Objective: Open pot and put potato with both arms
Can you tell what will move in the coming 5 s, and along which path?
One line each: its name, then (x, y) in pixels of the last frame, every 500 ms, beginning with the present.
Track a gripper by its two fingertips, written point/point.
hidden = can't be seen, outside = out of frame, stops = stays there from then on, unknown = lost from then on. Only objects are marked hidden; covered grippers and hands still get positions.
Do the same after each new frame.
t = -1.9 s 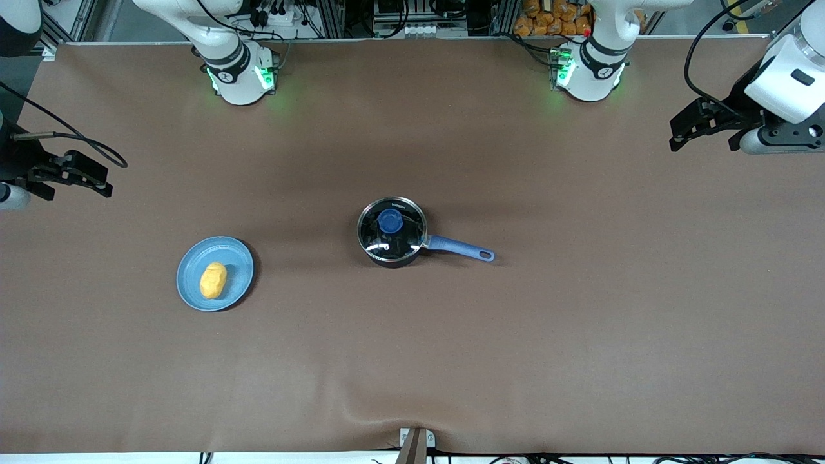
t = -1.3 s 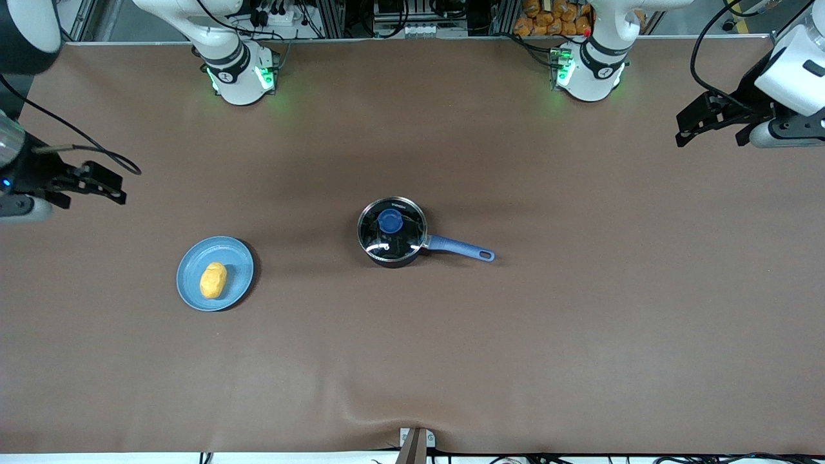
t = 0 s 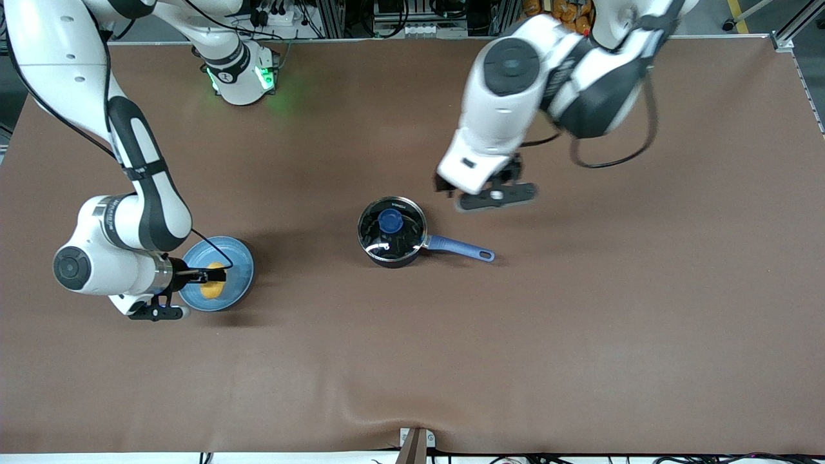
yellow potato: (213, 280) (213, 280) (213, 280) (219, 280) (226, 280) (236, 278) (258, 271) (280, 265) (306, 257) (353, 246) (384, 239)
glass lid with blue knob: (392, 228) (392, 228) (392, 228) (392, 228) (392, 228) (394, 228) (401, 228) (408, 228) (428, 229) (504, 231) (562, 238)
robot's left gripper: (449, 193)/(493, 186) (385, 206)/(424, 201) (376, 212)/(413, 207) (376, 215)/(412, 210) (371, 219)/(406, 214) (375, 222)/(406, 217) (378, 223)/(400, 219) (373, 225)/(397, 221) (411, 220)/(437, 212) (503, 229)/(530, 222) (562, 239)/(588, 235)
robot's right gripper: (190, 278)/(222, 277) (196, 278)/(228, 278) (204, 274)/(228, 274) (202, 277)/(221, 277) (205, 274)/(226, 272) (227, 270)/(248, 266) (236, 269)/(257, 264) (260, 261)/(282, 257) (294, 246)/(316, 241) (346, 228)/(368, 224) (379, 235)/(399, 232)

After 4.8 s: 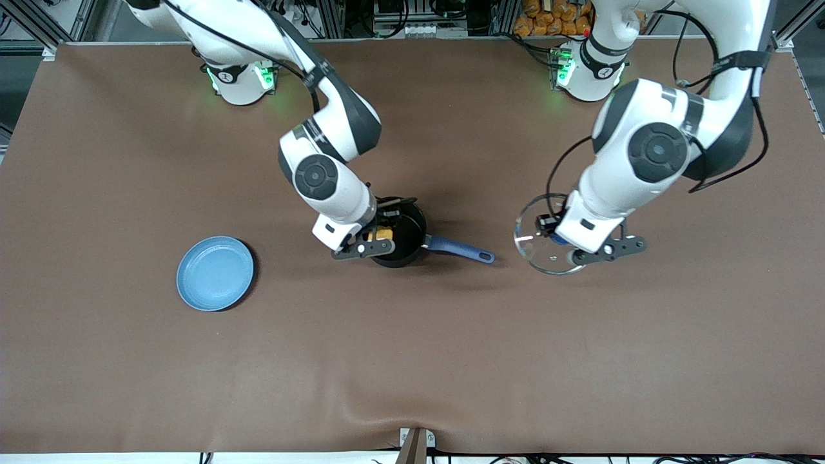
glass lid with blue knob: (553, 233) (580, 246) (607, 258) (607, 267) stops
robot's left gripper: (546, 233)/(573, 227) (579, 247)/(603, 245) (600, 254)/(624, 253) (599, 264)/(621, 264) (594, 264)/(616, 264) (593, 264)/(615, 264) (598, 266)/(620, 266) (609, 277)/(644, 276) (637, 271)/(679, 271) (669, 232)/(717, 232) (683, 183)/(735, 181)
robot's right gripper: (371, 231)/(392, 227) (385, 233)/(405, 230) (382, 236)/(402, 234) (386, 235)/(405, 233) (378, 236)/(410, 234) (363, 246)/(397, 245) (289, 257)/(329, 261) (180, 258)/(224, 259) (98, 260)/(145, 255) (50, 253)/(96, 251) (59, 250)/(106, 247)

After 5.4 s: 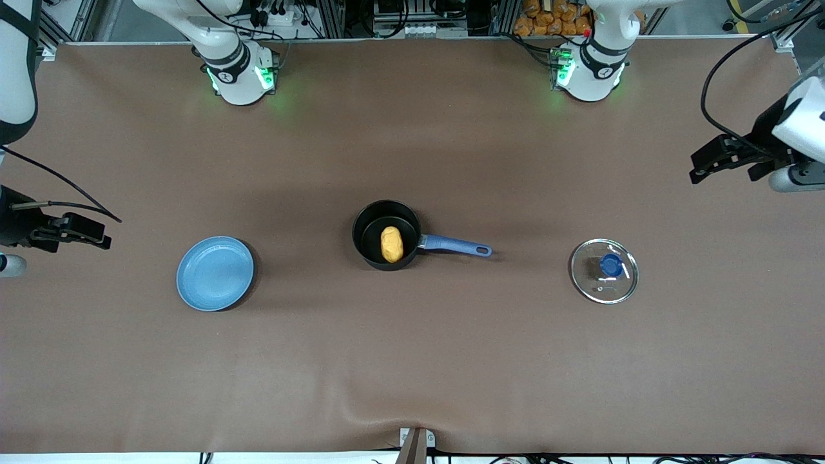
robot's left gripper: (696, 180)/(750, 177) (736, 177)/(793, 172) (724, 172)/(780, 168) (708, 171)/(763, 168) (693, 155)/(749, 154) (688, 155)/(743, 154) (693, 155)/(749, 153) stops
robot's right gripper: (59, 247)/(108, 244) (60, 247)/(109, 245) (59, 247)/(108, 244) (62, 247)/(111, 244) (66, 247)/(115, 244) (60, 247)/(111, 244) (57, 244)/(109, 240) (60, 244)/(113, 240) (61, 244)/(114, 240) (61, 244)/(114, 239) (37, 197)/(93, 192)

